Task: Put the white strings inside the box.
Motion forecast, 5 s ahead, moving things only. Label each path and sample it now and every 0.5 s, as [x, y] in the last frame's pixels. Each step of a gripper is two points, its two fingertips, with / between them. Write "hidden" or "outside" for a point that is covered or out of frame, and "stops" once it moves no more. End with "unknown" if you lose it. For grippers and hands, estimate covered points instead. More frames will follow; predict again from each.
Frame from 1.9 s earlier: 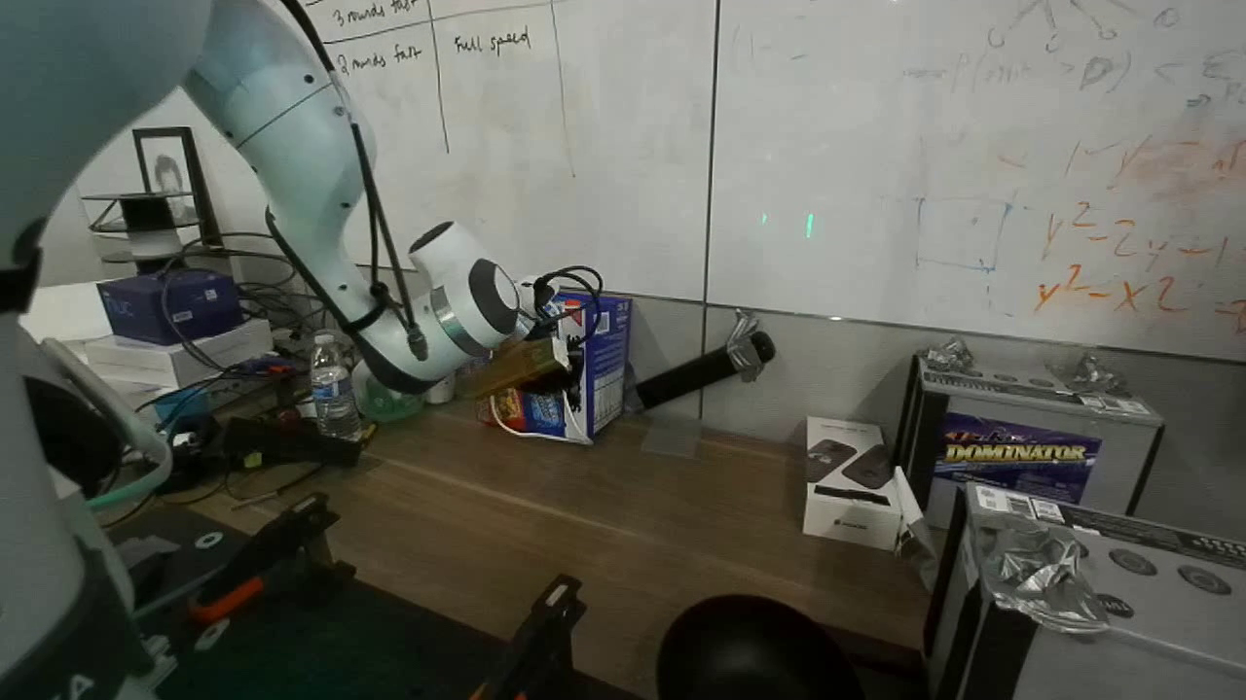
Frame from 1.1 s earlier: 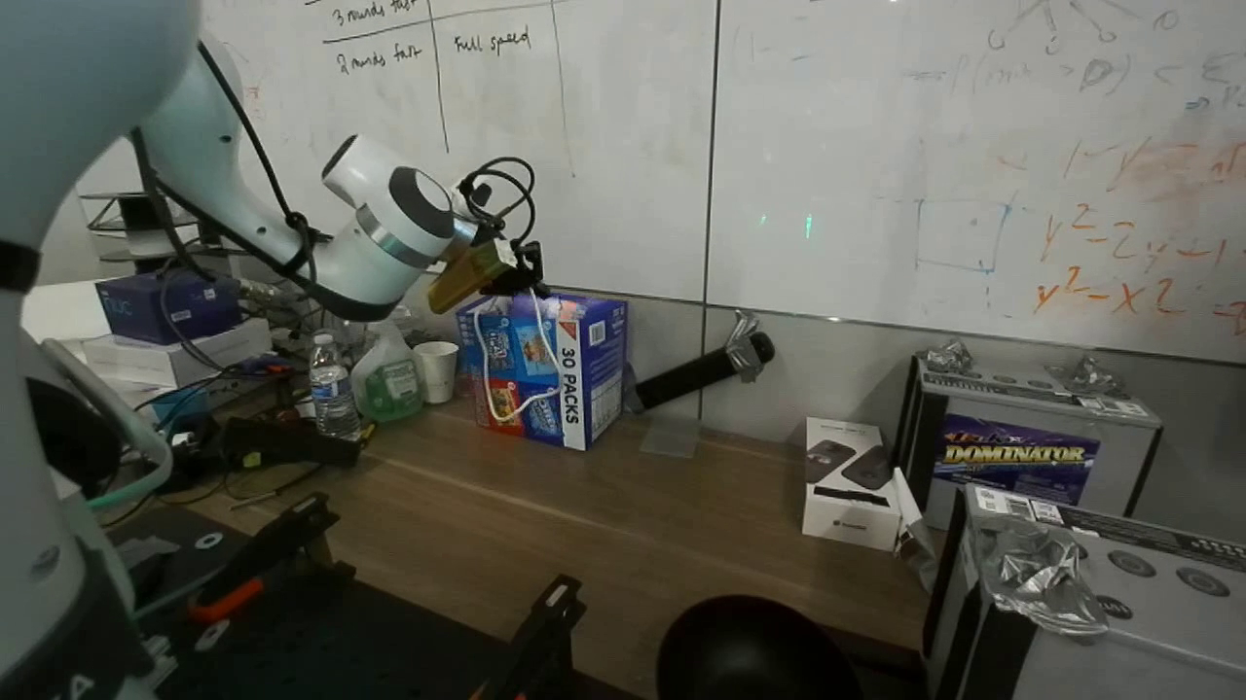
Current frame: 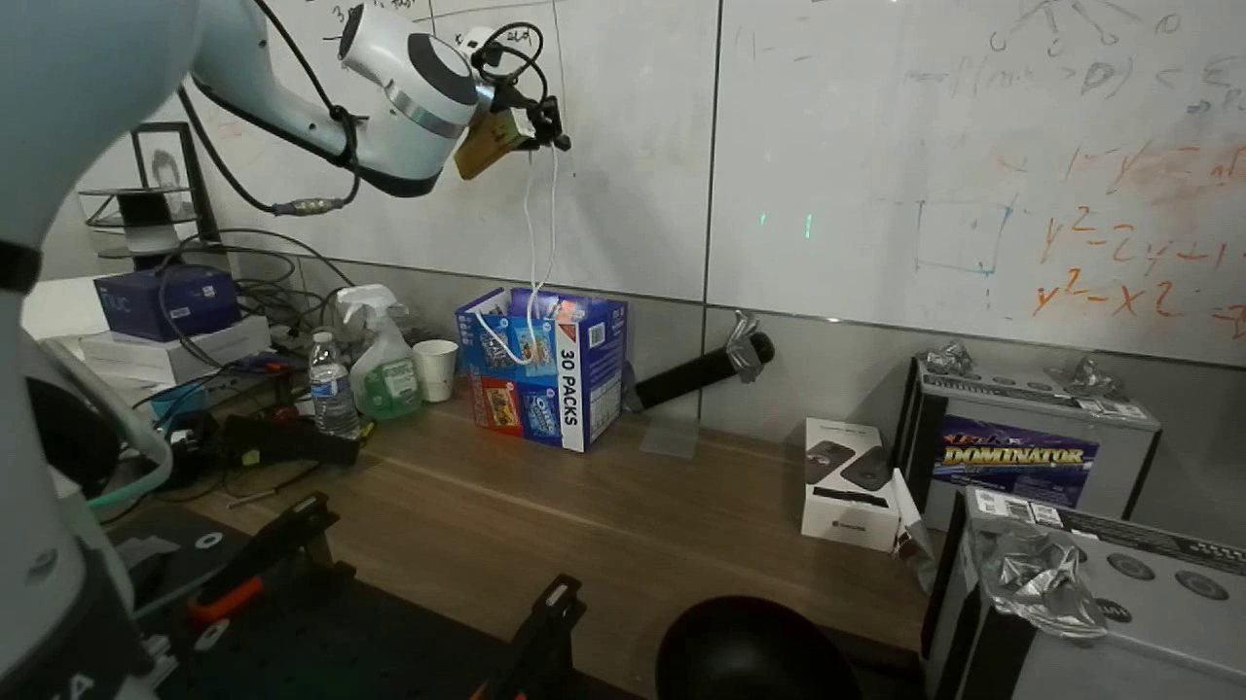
white string: [530, 266] [538, 230] [542, 207] [544, 197] [548, 201] [557, 211] [563, 222] [564, 231] [566, 239] [567, 237] [572, 217]
gripper: [567, 143]/[567, 143] [576, 102]/[575, 103] [564, 70]/[564, 70] [565, 57]/[564, 57] [569, 54]/[569, 54] [573, 60]/[572, 60] [579, 75]/[579, 75] [586, 93]/[586, 93] [591, 119]/[591, 119] [593, 119]/[592, 119] [595, 101]/[594, 101]

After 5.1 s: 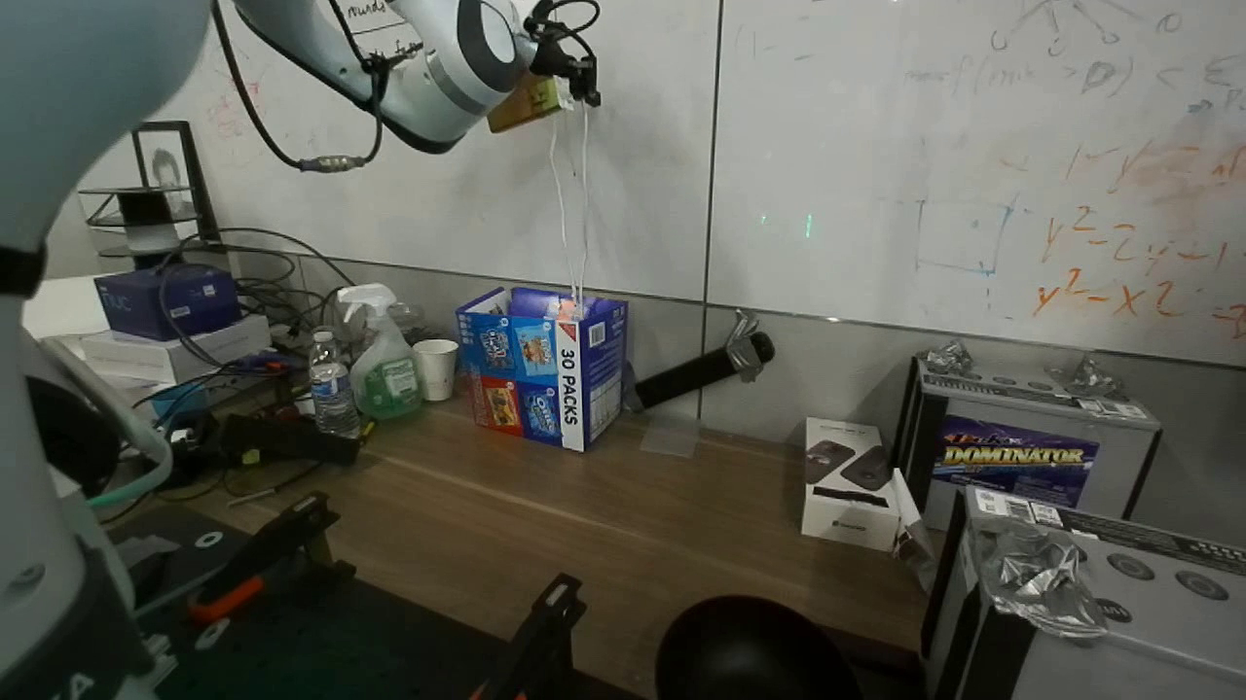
white string: [572, 214] [571, 228] [578, 229] [554, 243] [527, 274] [512, 342] stops
gripper: [595, 101]/[595, 101] [595, 127]/[595, 127] [605, 129]/[581, 140] [600, 127]/[555, 148] [563, 153]/[512, 168] [546, 201]/[493, 206] [580, 227]/[530, 234] [560, 255]/[507, 258] [504, 321]/[447, 315] [489, 362]/[433, 354] [485, 362]/[432, 353]

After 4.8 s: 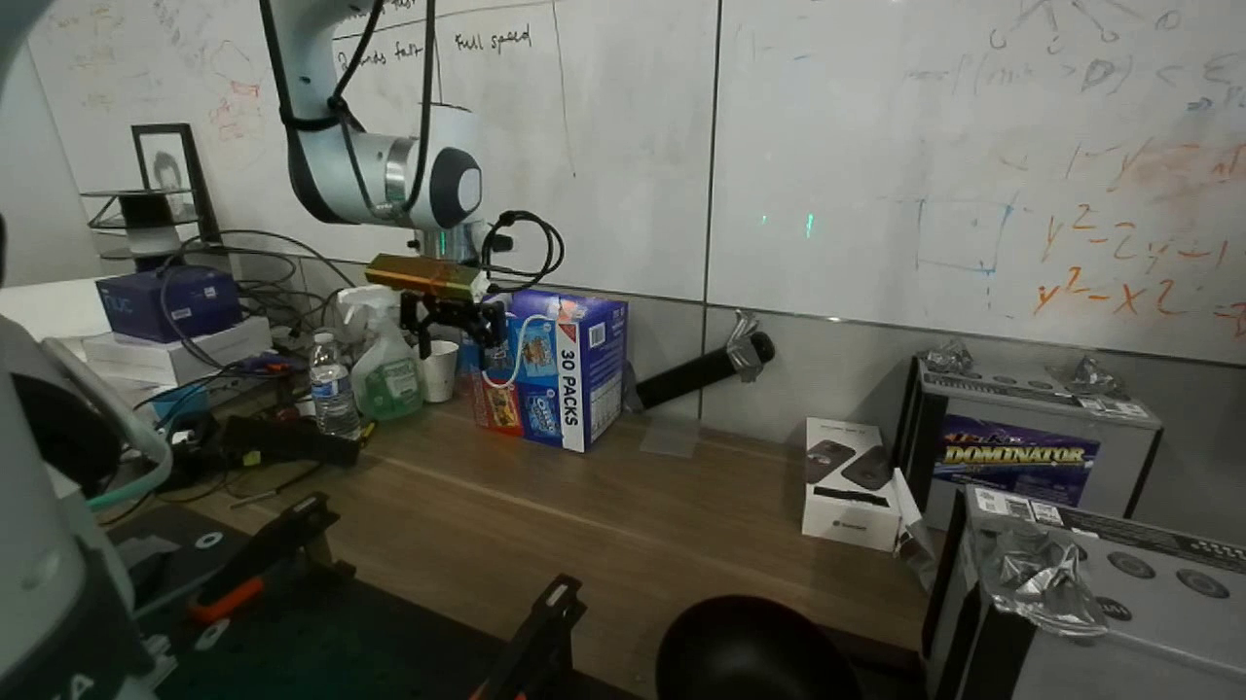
white string: [512, 342] [512, 342] [512, 342] [512, 342] [512, 342] [510, 342] [510, 337] [509, 319] [515, 302] [520, 286] hidden
gripper: [483, 367]/[429, 358] [493, 355]/[442, 346] [513, 363]/[463, 357] [520, 361]/[471, 358] [525, 363]/[479, 360] [513, 365]/[495, 364] [505, 363]/[503, 363] [493, 321]/[491, 320] [488, 271]/[486, 271] [509, 277]/[506, 277] [532, 292]/[510, 289]

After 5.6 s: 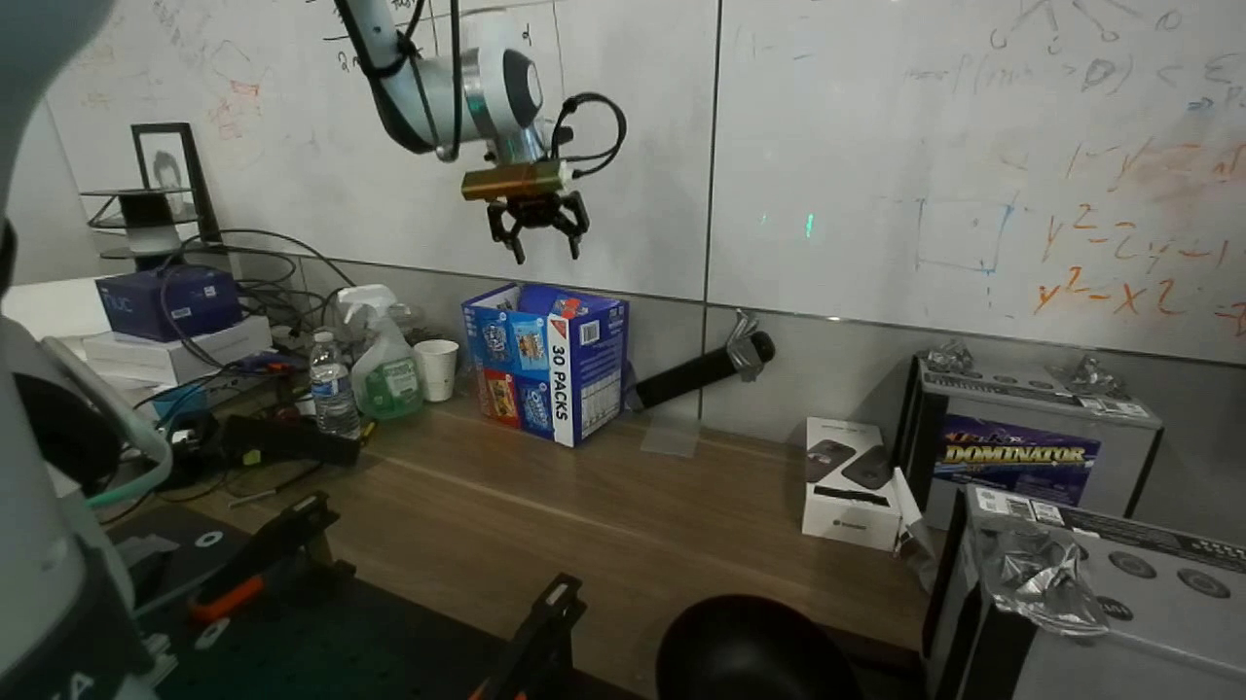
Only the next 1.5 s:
gripper: [574, 258]/[524, 264] [585, 180]/[522, 196] [578, 89]/[488, 96] [593, 7]/[476, 10]

